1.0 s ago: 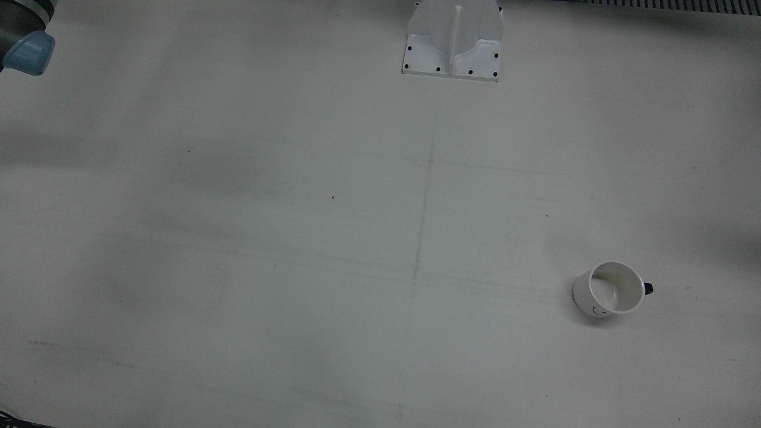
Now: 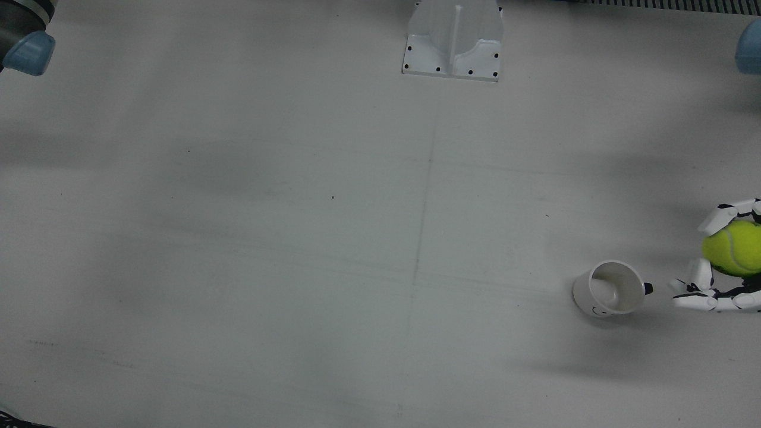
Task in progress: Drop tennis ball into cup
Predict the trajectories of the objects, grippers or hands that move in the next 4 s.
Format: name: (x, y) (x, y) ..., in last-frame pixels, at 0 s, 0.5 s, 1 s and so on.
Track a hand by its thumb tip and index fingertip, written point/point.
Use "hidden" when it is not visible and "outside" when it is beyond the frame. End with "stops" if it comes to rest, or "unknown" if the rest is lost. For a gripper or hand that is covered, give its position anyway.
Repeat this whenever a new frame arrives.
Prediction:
yellow tennis ball: (735, 248) (659, 235) (628, 242) (624, 251) (629, 259) (634, 268) (630, 275) (621, 282) (612, 289)
robot hand: (700, 231)/(673, 301) (629, 219)/(596, 280) (601, 227)/(567, 285) (597, 236)/(572, 306) (602, 245)/(590, 333) (606, 254)/(607, 359) outside outside outside

